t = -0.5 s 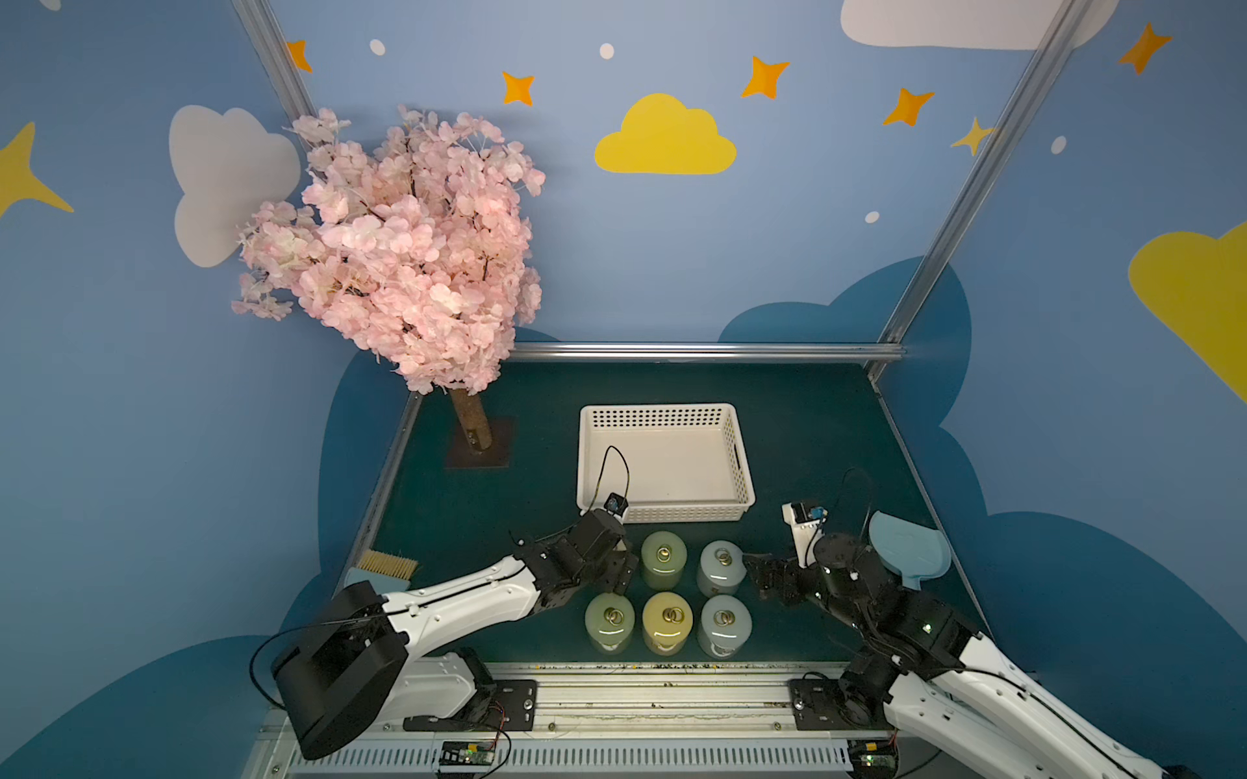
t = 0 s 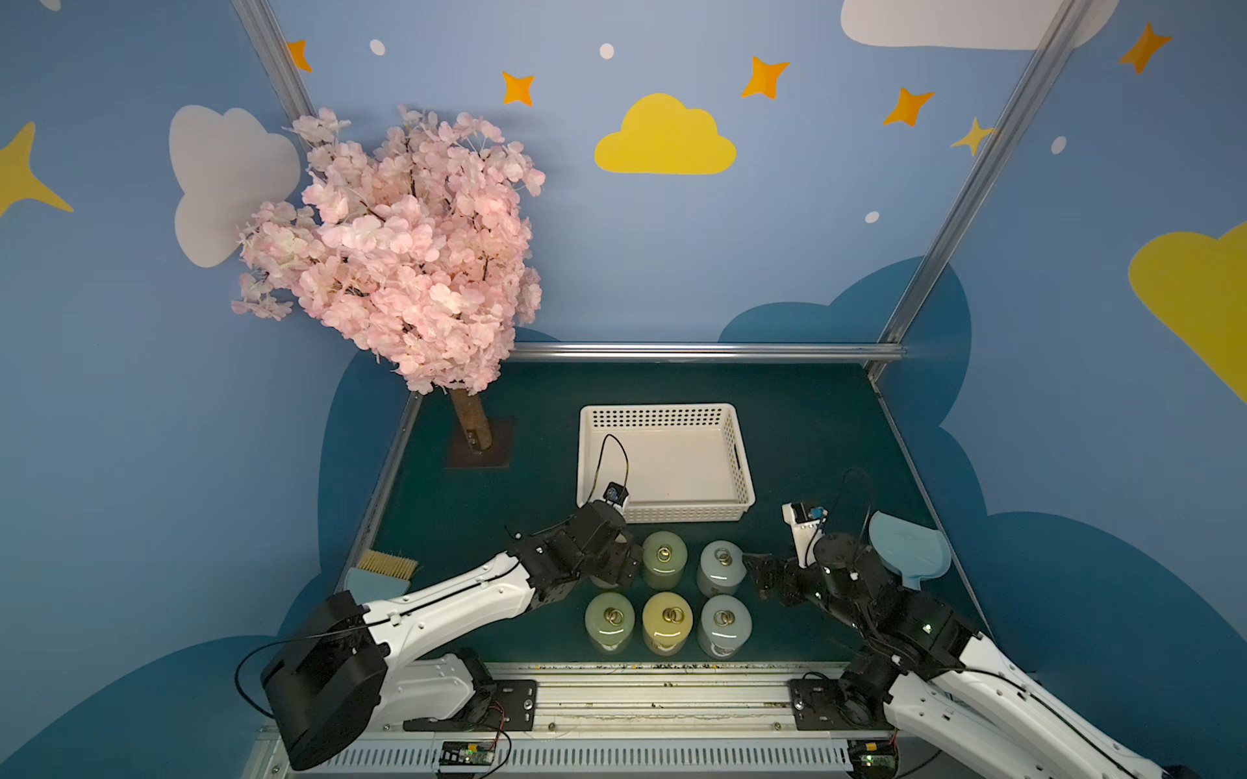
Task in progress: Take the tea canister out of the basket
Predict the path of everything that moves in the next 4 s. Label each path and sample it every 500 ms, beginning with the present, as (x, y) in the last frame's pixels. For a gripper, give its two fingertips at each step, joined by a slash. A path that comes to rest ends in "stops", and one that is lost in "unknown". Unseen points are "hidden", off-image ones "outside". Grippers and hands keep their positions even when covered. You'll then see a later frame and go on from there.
robot's left gripper: (595, 532)/(639, 553) (582, 513)/(630, 533) (528, 498)/(581, 510) (481, 489)/(534, 489) (470, 487)/(519, 485) (482, 477)/(526, 476) stops
robot's right gripper: (746, 556)/(790, 545) (747, 554)/(792, 544) (764, 540)/(814, 534) (802, 514)/(853, 523) (810, 497)/(859, 507) (812, 487)/(859, 496) (804, 475)/(848, 481) (789, 476)/(832, 476) (788, 476)/(831, 475)

